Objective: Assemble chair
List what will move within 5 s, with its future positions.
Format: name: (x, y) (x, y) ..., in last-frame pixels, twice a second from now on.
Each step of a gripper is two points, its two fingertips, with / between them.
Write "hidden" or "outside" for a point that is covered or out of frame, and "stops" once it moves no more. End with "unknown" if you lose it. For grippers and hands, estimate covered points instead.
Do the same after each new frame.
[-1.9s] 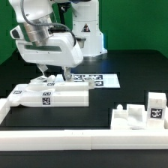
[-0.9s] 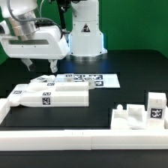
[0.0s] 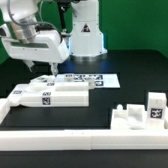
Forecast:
white chair leg: (43, 80) (43, 80) (42, 80) (41, 79) (50, 73) (59, 67) (100, 64) (97, 65) (115, 73) (122, 78) (126, 83)
gripper: (35, 72)/(52, 74) (30, 73)/(46, 75) (31, 79)/(47, 82) (35, 80)/(42, 82) (45, 68)/(53, 69) (56, 64)/(65, 65) (91, 62)/(101, 63) (94, 63)/(104, 64) (115, 73)/(125, 74) (115, 76)/(125, 77) (123, 82)/(132, 83)

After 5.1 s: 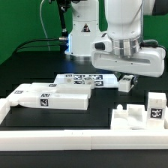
white chair leg: (127, 84) (127, 84) (127, 84) (127, 84) (127, 84) (127, 84) (125, 84) (123, 72) (123, 58) (124, 49) (128, 56)
gripper: (123, 82)/(133, 83) (116, 77)/(137, 80) (111, 70)/(134, 72) (115, 76)/(139, 77) (113, 78)/(137, 80) (112, 84)/(134, 88) (117, 86)/(127, 87) (114, 66)/(124, 67) (115, 54)/(126, 54) (115, 41)/(128, 40) (122, 39)/(136, 38)

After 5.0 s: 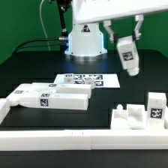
white chair leg: (128, 56) (125, 68) (123, 80) (120, 89) (117, 97) (122, 102) (121, 106) (121, 106) stops
gripper: (122, 39)/(136, 38) (101, 45)/(116, 44) (112, 65)/(128, 64) (113, 69)/(128, 69) (110, 78)/(125, 78) (116, 83)/(130, 84) (115, 89)/(130, 89) (113, 90)/(133, 91) (108, 91)/(141, 91) (104, 91)/(139, 91) (110, 92)/(133, 92)

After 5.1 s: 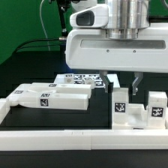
white chair leg: (120, 107) (124, 108) (126, 109) (125, 110) (125, 110) (124, 110) (123, 110) (124, 110) stops
gripper: (113, 92)/(130, 93) (114, 92)/(126, 94) (123, 92)/(128, 95) (120, 89)/(143, 96) (112, 92)/(146, 96) (110, 97)/(138, 99) (119, 96)/(132, 99) (126, 96)/(129, 100) (122, 94)/(135, 101) (113, 95)/(142, 101) (109, 102)/(139, 105)

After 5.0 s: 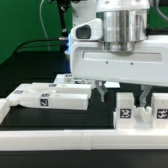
gripper: (109, 102)/(139, 105) (117, 102)/(130, 105) (125, 101)/(127, 106) (124, 98)/(132, 107) (116, 98)/(142, 106) (111, 102)/(144, 105) (119, 102)/(132, 105) (124, 100)/(127, 106) (123, 99)/(120, 105) (127, 91)/(124, 103) (127, 92)/(124, 104)

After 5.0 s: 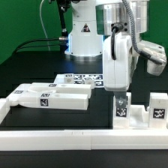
white chair leg: (122, 111) (122, 111) (122, 111) (122, 111) (122, 111) (122, 111) (122, 111) (122, 111) (122, 111) (124, 110) (119, 107)
white chair seat with leg: (140, 118) (140, 118) (140, 118) (140, 118) (140, 118) (140, 118) (140, 118) (140, 118) (139, 118) (139, 117) (135, 114)
gripper: (127, 92)/(124, 104) (130, 85)/(140, 94) (125, 85)/(147, 93) (114, 86)/(146, 88) (110, 87)/(143, 88) (103, 89)/(135, 90) (105, 94)/(137, 96) (100, 109)/(130, 111) (103, 120)/(134, 122) (111, 120)/(126, 122) (108, 118)/(123, 119)

